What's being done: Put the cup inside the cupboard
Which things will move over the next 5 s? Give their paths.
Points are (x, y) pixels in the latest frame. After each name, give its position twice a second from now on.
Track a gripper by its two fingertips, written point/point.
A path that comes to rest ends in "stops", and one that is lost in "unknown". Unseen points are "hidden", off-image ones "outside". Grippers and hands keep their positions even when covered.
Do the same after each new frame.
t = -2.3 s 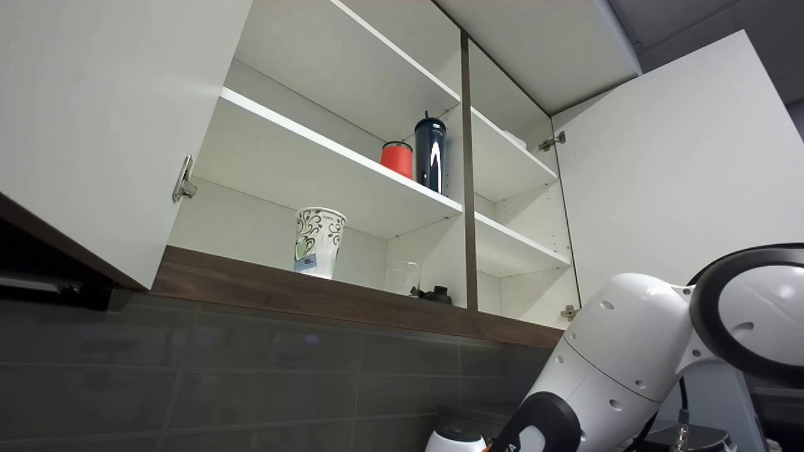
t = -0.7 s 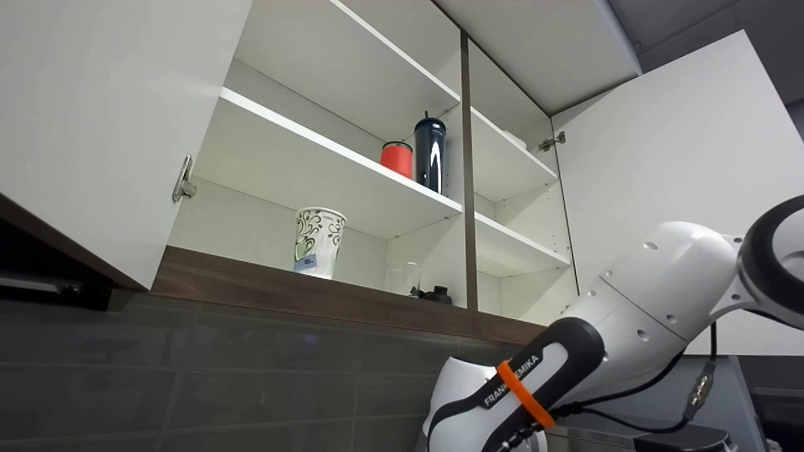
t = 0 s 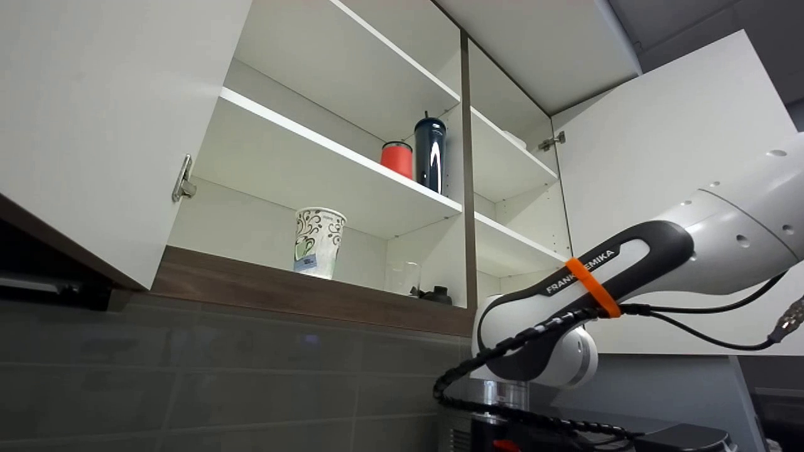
patterned paper cup: hidden hidden hidden hidden (452, 349) (431, 287) (402, 271) (402, 262) (404, 244) (381, 251) (374, 247)
gripper: outside outside outside outside (473, 309)/(471, 308) (452, 257)/(451, 256) (424, 248)/(423, 247) (426, 238)/(425, 237) (428, 225)/(427, 224) (406, 232)/(405, 231) (402, 229)/(400, 228)

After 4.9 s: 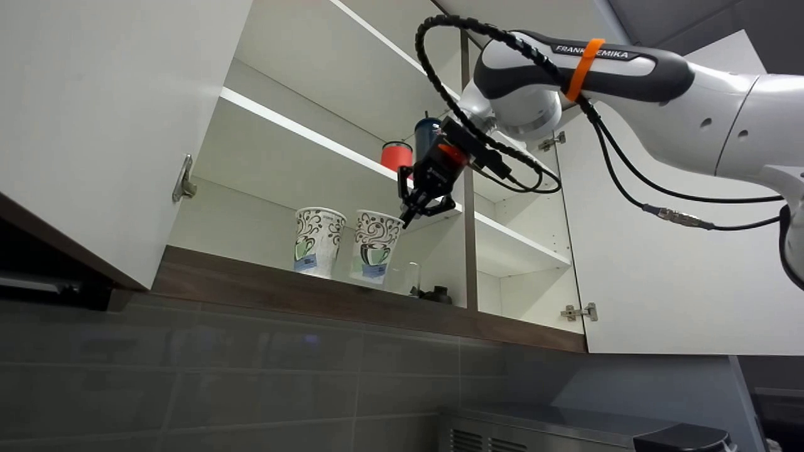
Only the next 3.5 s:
gripper: (402, 229)/(400, 228) (399, 234)/(398, 233) (404, 240)/(391, 232) (415, 245)/(381, 226) (416, 239)/(379, 216) (409, 224)/(376, 201) (424, 218)/(392, 195) (451, 204)/(425, 178)

